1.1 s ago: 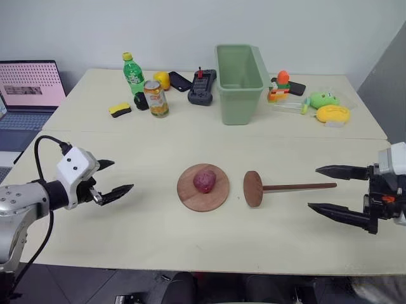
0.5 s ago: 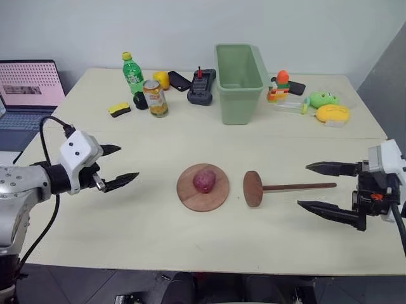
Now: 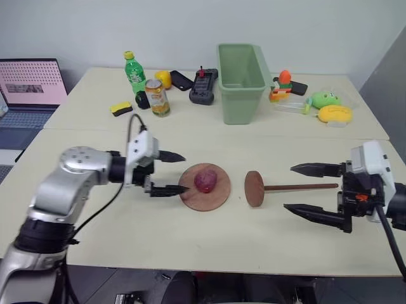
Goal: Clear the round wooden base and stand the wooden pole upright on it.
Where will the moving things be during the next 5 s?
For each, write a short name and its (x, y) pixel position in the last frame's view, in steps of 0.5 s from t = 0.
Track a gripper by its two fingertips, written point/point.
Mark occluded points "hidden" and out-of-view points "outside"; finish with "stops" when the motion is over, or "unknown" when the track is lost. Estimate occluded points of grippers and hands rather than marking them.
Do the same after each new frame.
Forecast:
purple sweet potato: (204, 181) (205, 179) (199, 168) (177, 156) (108, 160) (82, 163) (82, 165) hidden (82, 165) stops
wooden pole with round disc: (274, 187) (274, 187) (274, 187) (274, 187) (274, 187) (274, 187) (274, 187) (274, 187) (274, 187) (274, 187) (267, 170)
left gripper: (187, 160)/(190, 189) (204, 163)/(206, 189) (201, 156)/(204, 178) (179, 148)/(185, 165) (110, 155)/(122, 161) (76, 156)/(96, 160) (56, 153)/(87, 156) (152, 142)/(168, 167) (204, 172)/(205, 206) (211, 182)/(212, 216) (206, 179)/(208, 212)
right gripper: (290, 169)/(283, 205) (270, 170)/(264, 208) (262, 171)/(256, 209) (254, 167)/(249, 205) (229, 151)/(223, 185) (221, 145)/(215, 178) (232, 146)/(226, 177) (276, 154)/(271, 187) (276, 173)/(280, 204) (283, 177)/(286, 199) (274, 170)/(275, 179)

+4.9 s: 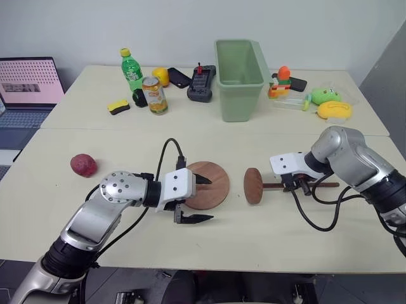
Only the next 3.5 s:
wooden pole with round disc: (275, 186) (238, 103) (219, 97) (205, 110) (193, 122) (191, 127) stops
left gripper: (213, 183)/(214, 217) (178, 162)/(184, 191) (169, 166)/(175, 195) (167, 168)/(173, 198) (167, 172)/(173, 201) stops
right gripper: (282, 182)/(283, 191) (244, 123)/(242, 132) (215, 121)/(213, 129) (201, 131)/(198, 137) (188, 140)/(185, 146) (187, 143)/(184, 150) stops

